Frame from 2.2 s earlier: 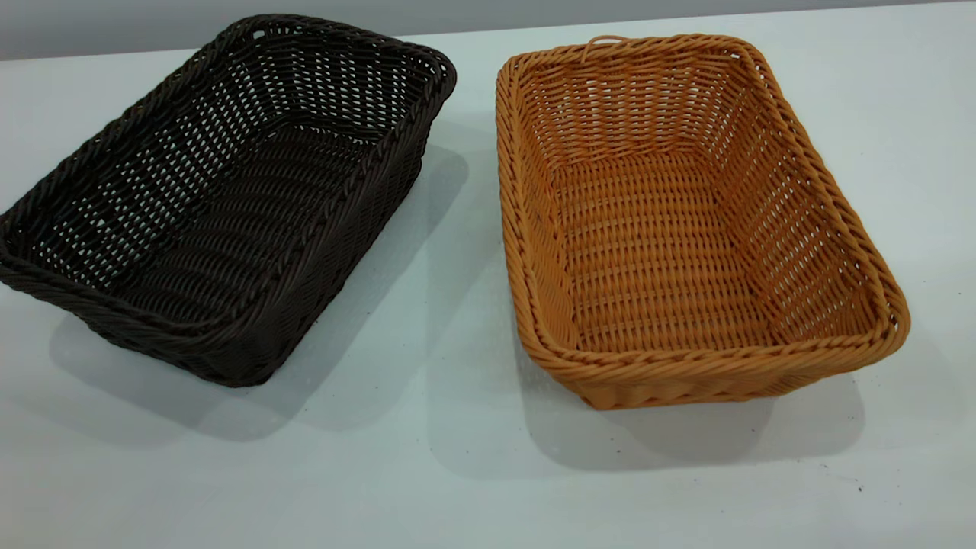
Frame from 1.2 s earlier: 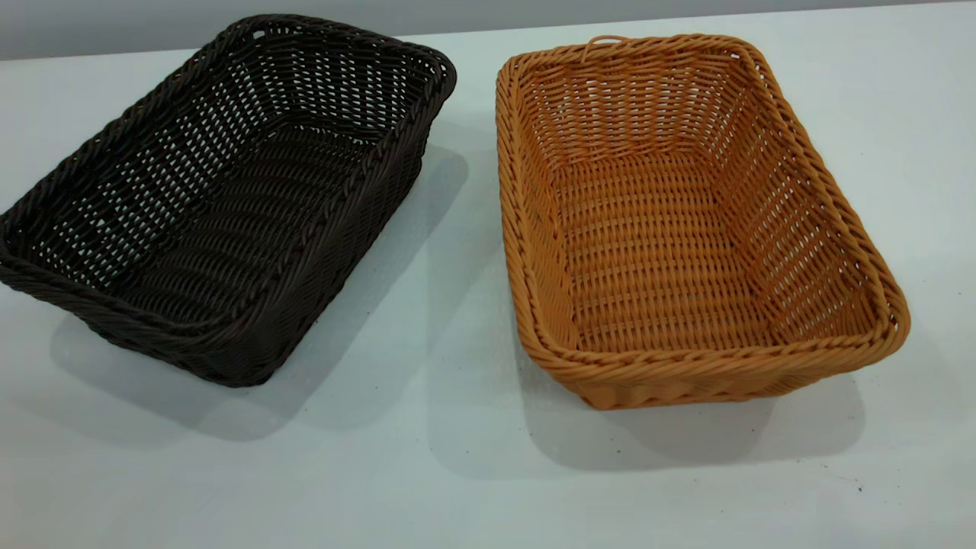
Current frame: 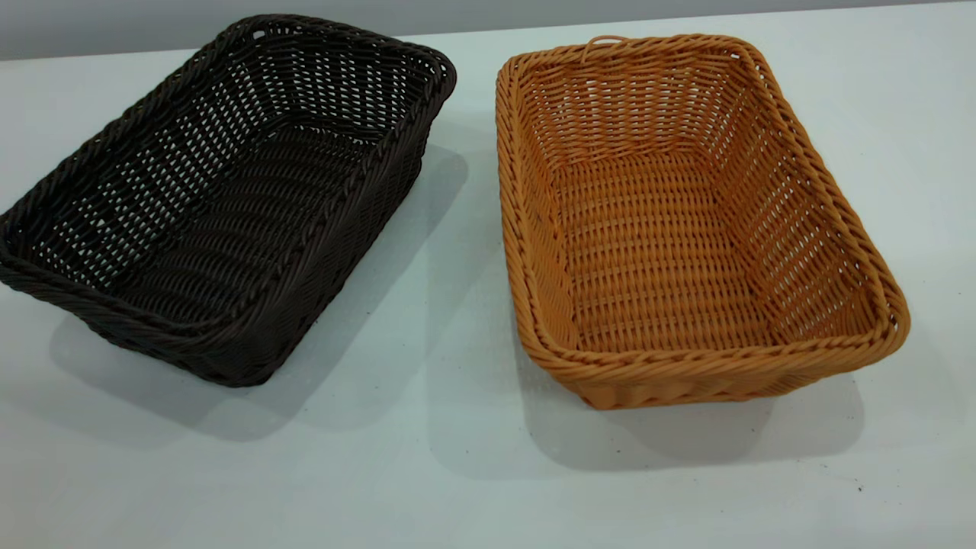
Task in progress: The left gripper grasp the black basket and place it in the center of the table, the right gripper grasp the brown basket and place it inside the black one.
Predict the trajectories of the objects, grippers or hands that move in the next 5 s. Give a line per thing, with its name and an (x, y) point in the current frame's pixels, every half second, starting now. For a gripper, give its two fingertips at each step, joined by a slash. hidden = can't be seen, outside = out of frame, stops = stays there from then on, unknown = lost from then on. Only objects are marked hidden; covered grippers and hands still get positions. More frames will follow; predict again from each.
brown wicker basket: (683, 223) (683, 223) (683, 223) (683, 223) (683, 223) (683, 223) (683, 223) (683, 223) (683, 223) (683, 223) (662, 217)
right gripper: outside outside outside outside (715, 198)/(740, 326) (660, 258)/(684, 373) (670, 290)/(698, 398) (690, 317)/(724, 418) (687, 336)/(722, 433) (651, 345)/(687, 432) (658, 345)/(675, 406)

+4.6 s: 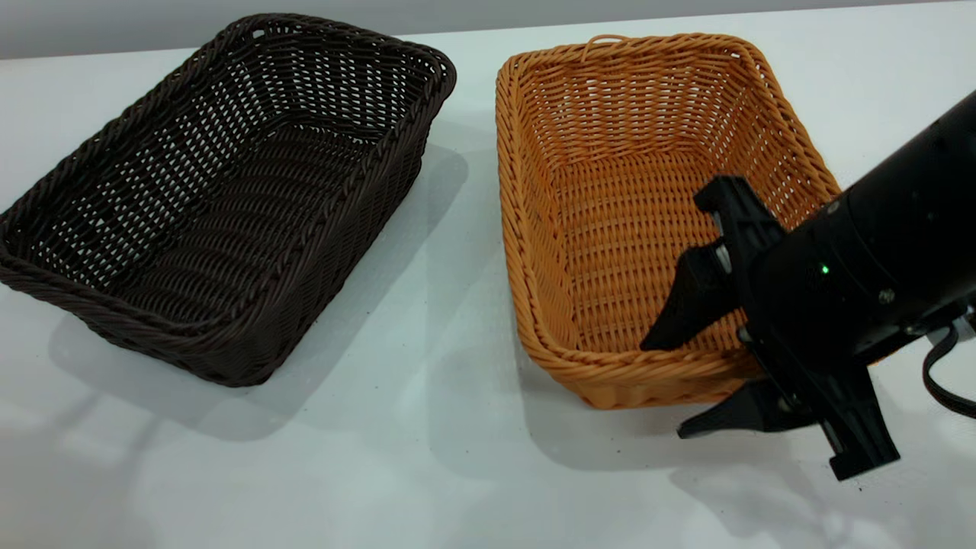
black wicker basket: (230, 198) (227, 198) (224, 197) (223, 197) (223, 197) (223, 197) (223, 197) (223, 197) (223, 197) (251, 191) (344, 233)
brown wicker basket: (683, 223) (656, 216) (709, 179) (747, 64) (696, 4) hidden hidden hidden hidden hidden hidden
left gripper: outside outside outside outside outside (165, 53)/(207, 96) (244, 107)/(313, 139) (294, 162)/(368, 187) (310, 203)/(372, 226) (341, 229)/(373, 257) (367, 303)/(383, 337)
right gripper: (642, 346)/(679, 432) (662, 345)/(674, 400) (728, 290)/(726, 334) (790, 149)/(784, 190) outside outside outside outside outside outside outside

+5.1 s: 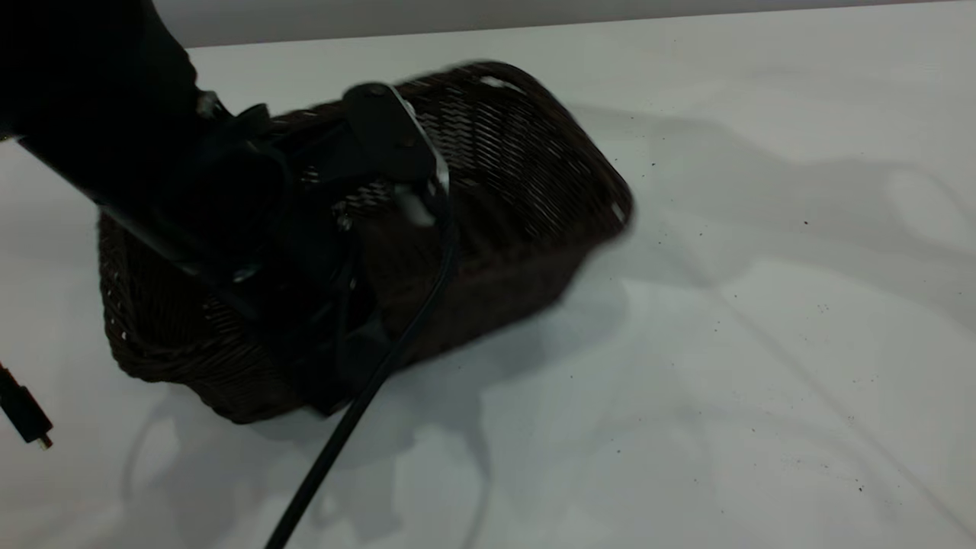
black wicker basket: (360, 241) (416, 239) stops
brown wicker basket: hidden hidden hidden hidden hidden (429, 8) (413, 34) (384, 80) (396, 94) (408, 90) (382, 98)
left gripper: (371, 316)/(384, 351) (376, 320)/(383, 364) (384, 302)/(396, 378) outside outside outside outside outside outside outside outside
right gripper: outside outside outside outside outside outside outside (604, 101)/(647, 85) (619, 115)/(661, 98) (628, 108)/(671, 91) (608, 103)/(651, 84)

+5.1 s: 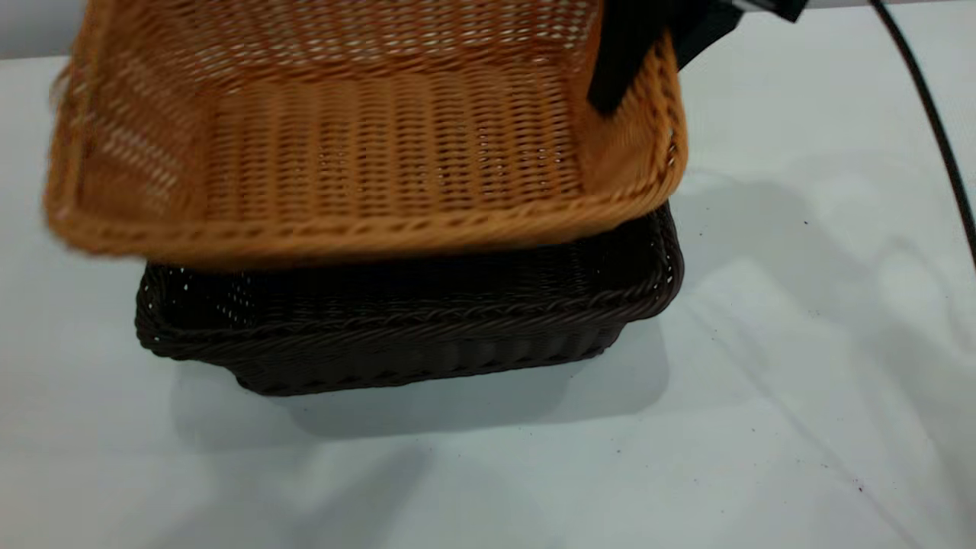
black wicker basket: (413, 239) (405, 244) (404, 244) (398, 247) (395, 250) stops
brown wicker basket: (371, 110) (350, 154) (360, 156) (356, 169) (390, 188) (389, 188) (380, 186) stops
right gripper: (599, 111)/(644, 92) (582, 133)/(627, 111) (587, 136)/(631, 113) (586, 162)/(628, 138) (605, 171)/(647, 143) (604, 171)/(645, 143) (575, 153)/(656, 136) (573, 104)/(666, 111) outside outside outside

